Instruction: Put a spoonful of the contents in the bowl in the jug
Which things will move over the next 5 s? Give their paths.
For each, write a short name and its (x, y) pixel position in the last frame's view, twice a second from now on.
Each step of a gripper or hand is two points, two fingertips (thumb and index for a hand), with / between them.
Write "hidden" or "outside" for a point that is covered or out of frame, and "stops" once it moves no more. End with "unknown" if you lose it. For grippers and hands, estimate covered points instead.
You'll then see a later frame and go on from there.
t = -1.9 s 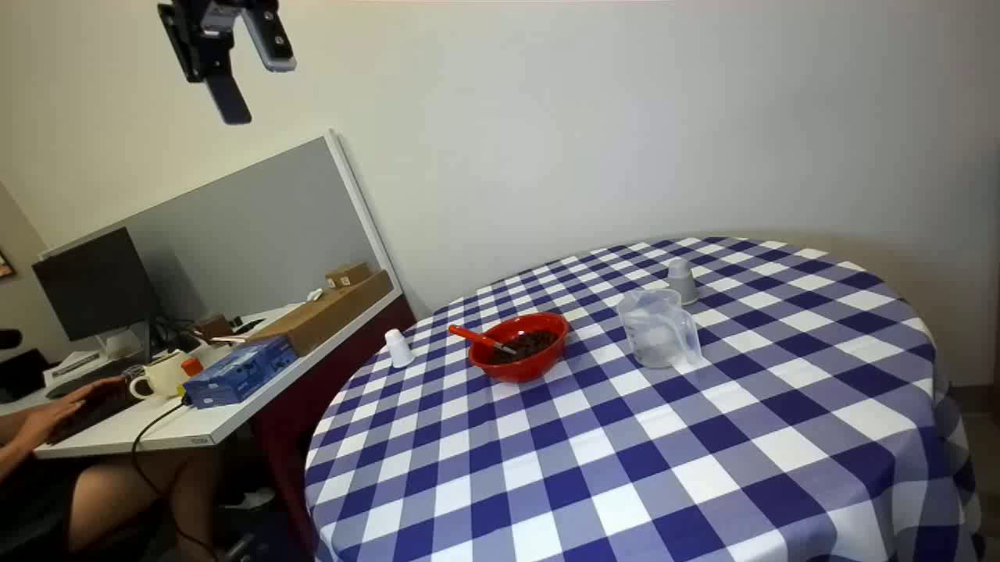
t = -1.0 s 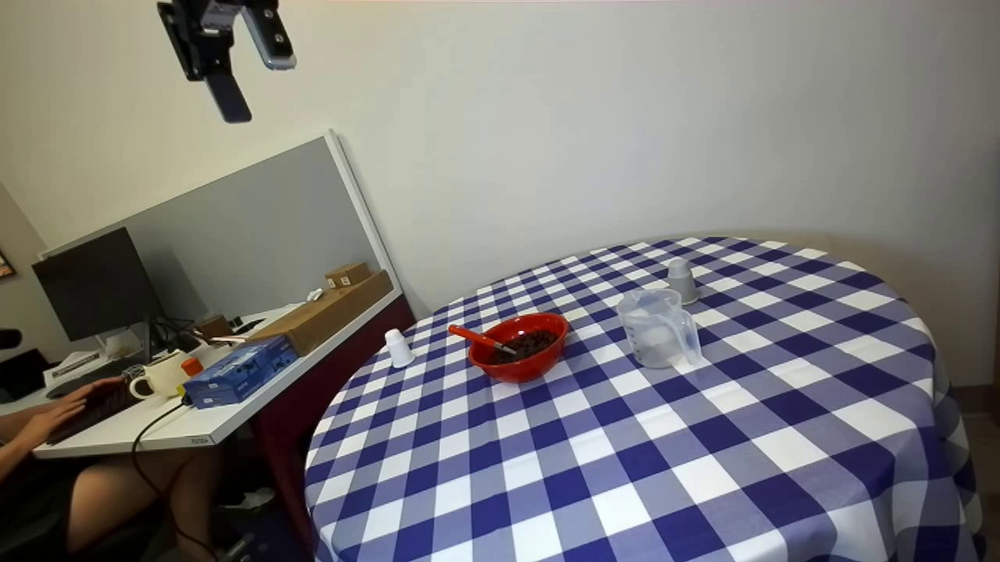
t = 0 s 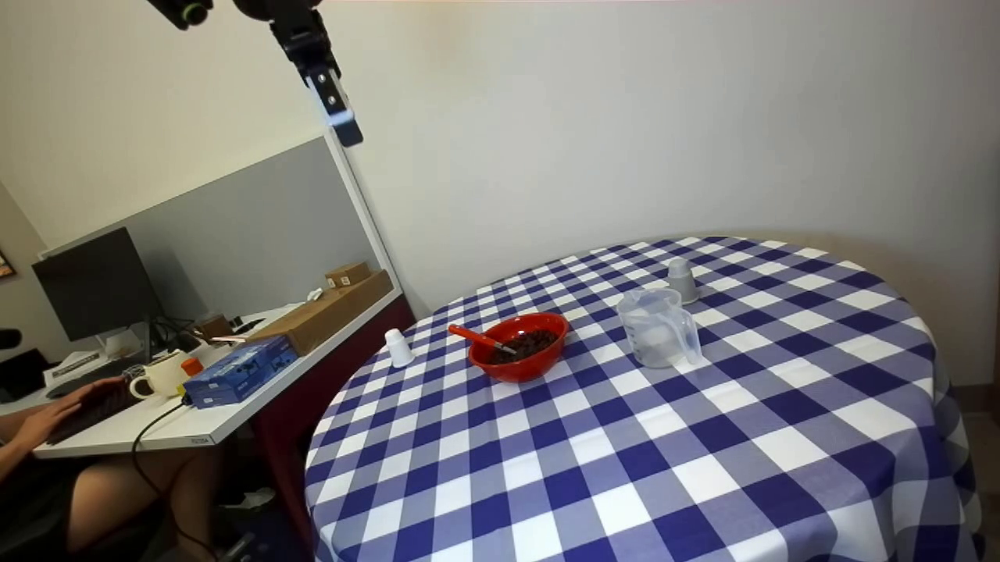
human hand on the right: (100, 390)/(125, 379) (100, 390)/(125, 379) (100, 390)/(125, 379) (105, 381)/(129, 373) (126, 339)/(148, 346) (125, 339)/(146, 344) (124, 339)/(144, 342) (113, 359)/(135, 356) (100, 387)/(123, 375) stops
gripper: (347, 124)/(359, 145) (379, 183)/(407, 174) (404, 213)/(431, 194) (422, 245)/(446, 222) (445, 278)/(464, 256) (458, 296)/(473, 275) (462, 316)/(476, 296) (454, 333)/(468, 313) (457, 341)/(467, 327) (462, 341)/(465, 338) (462, 340)/(464, 337)

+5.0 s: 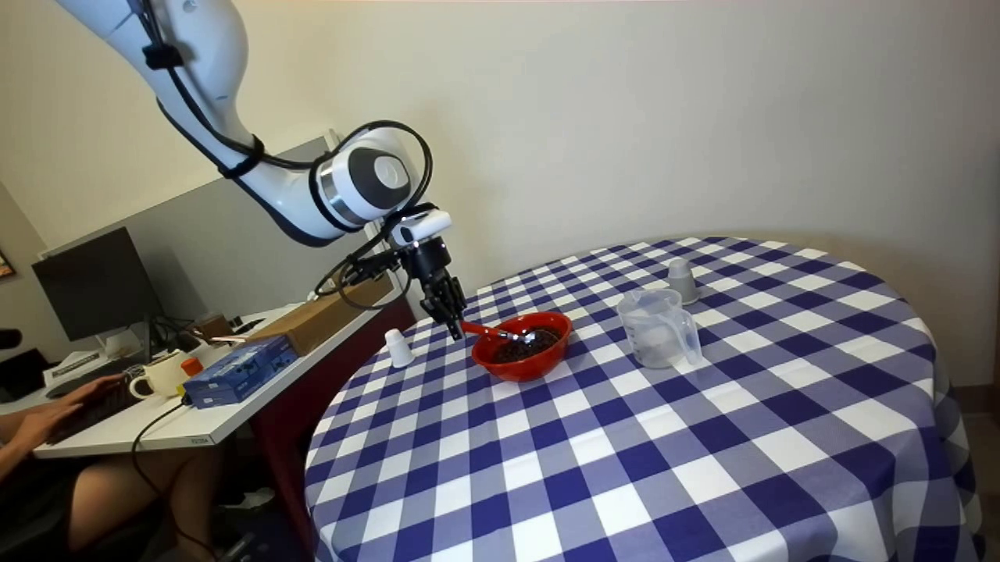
gripper: (462, 340)/(464, 337) (456, 346)/(458, 343) (450, 351)/(458, 340) (448, 345)/(465, 327) (457, 339)/(472, 319) (448, 346)/(464, 321) (441, 346)/(449, 333) (438, 338)/(449, 321) (441, 339)/(460, 309) (453, 342)/(463, 325) (456, 342)/(461, 334)

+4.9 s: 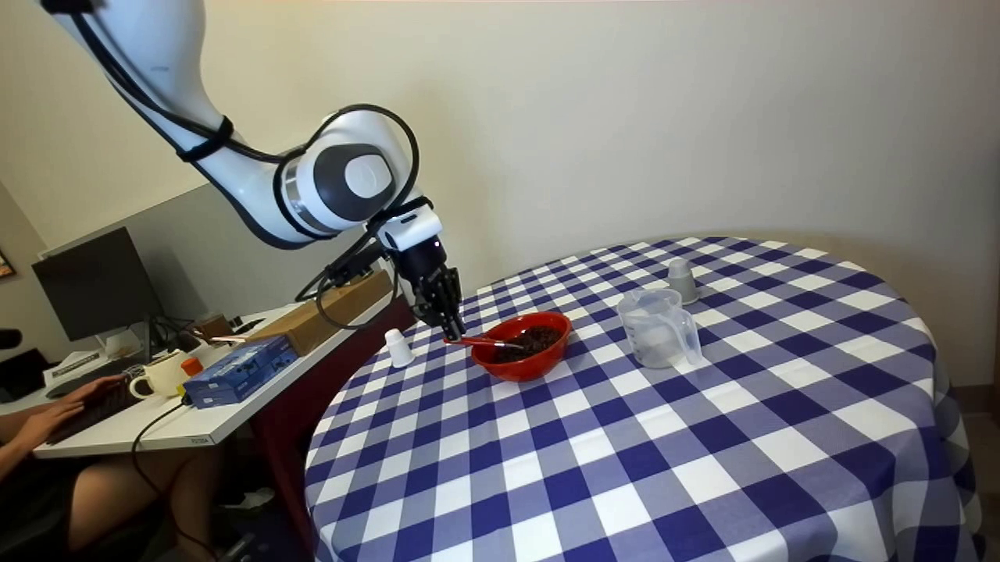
red-handled metal spoon: (494, 345) (494, 345) (495, 346) (497, 348) (497, 345) (498, 336) (506, 319) (520, 299) (539, 285) (558, 283) (577, 281)
spoonful of dark beans: (533, 343) (533, 343) (533, 343) (533, 343) (535, 343) (536, 335) (542, 317) (556, 294) (577, 279) (599, 277) (621, 276)
gripper: (457, 341)/(461, 335) (450, 350)/(464, 328) (454, 351)/(462, 339) (456, 349)/(460, 343) (454, 346)/(457, 340) (450, 339)/(453, 333) (453, 327)/(455, 322) (468, 302)/(471, 296) (486, 294)/(489, 288) (505, 296)/(509, 290) (519, 287)/(523, 281)

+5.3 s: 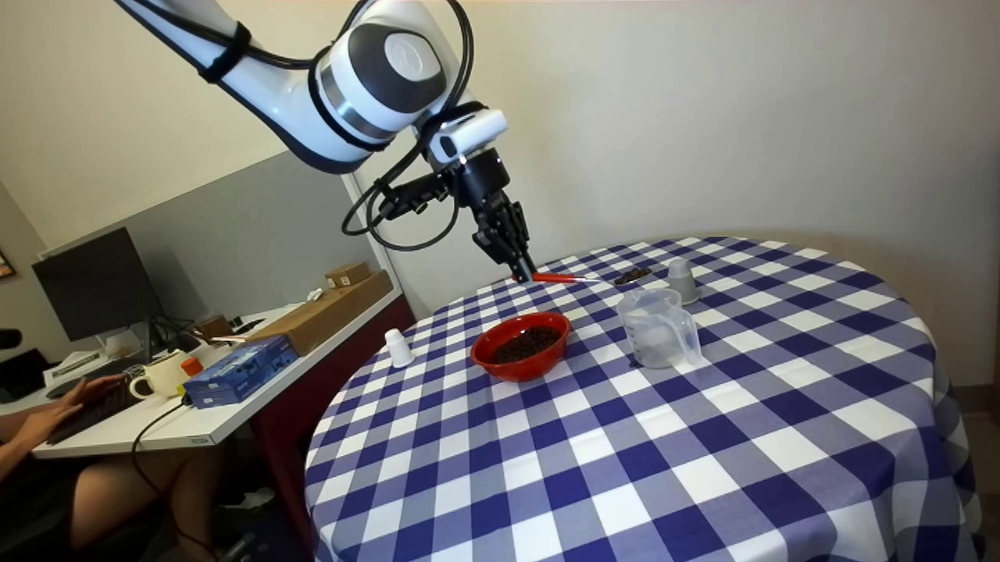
red-handled metal spoon: (587, 279) (599, 292) (603, 295) (605, 291) (605, 287) (594, 276) (553, 264) (480, 280) (464, 304) (476, 331) (482, 343)
spoonful of dark beans: (633, 275) (641, 287) (647, 307) (659, 351) stops
gripper: (529, 285)/(533, 279) (541, 298)/(544, 294) (547, 304)/(550, 301) (554, 302)/(556, 300) (556, 302)/(558, 301) (552, 302)/(553, 302) (508, 257)/(509, 258) (430, 272)/(431, 272) (423, 319)/(422, 318) (444, 340)/(441, 339) (448, 348)/(441, 346)

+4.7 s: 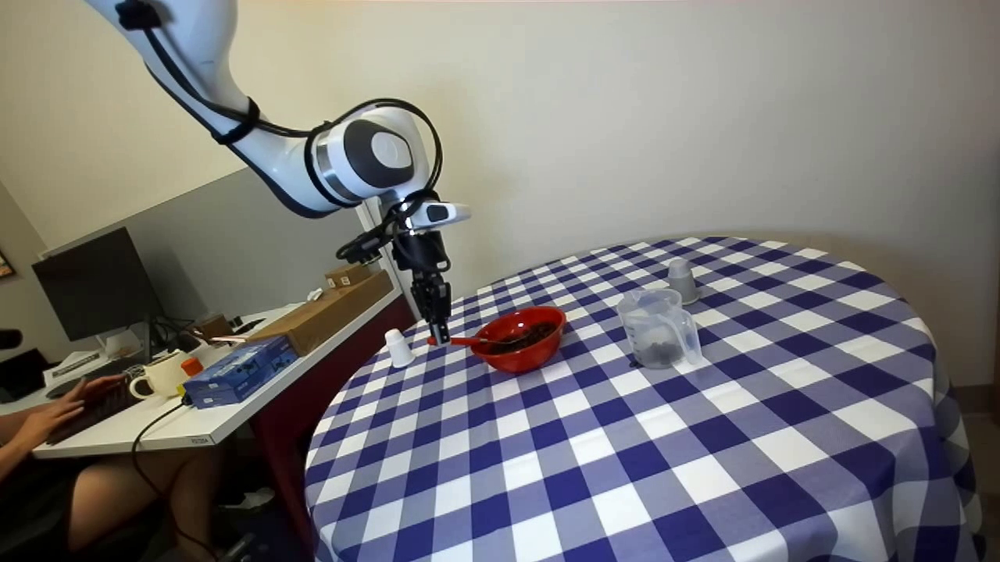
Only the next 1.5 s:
gripper: (446, 346)/(442, 345) (452, 349)/(439, 344) (468, 323)/(443, 318) (480, 242)/(442, 264)

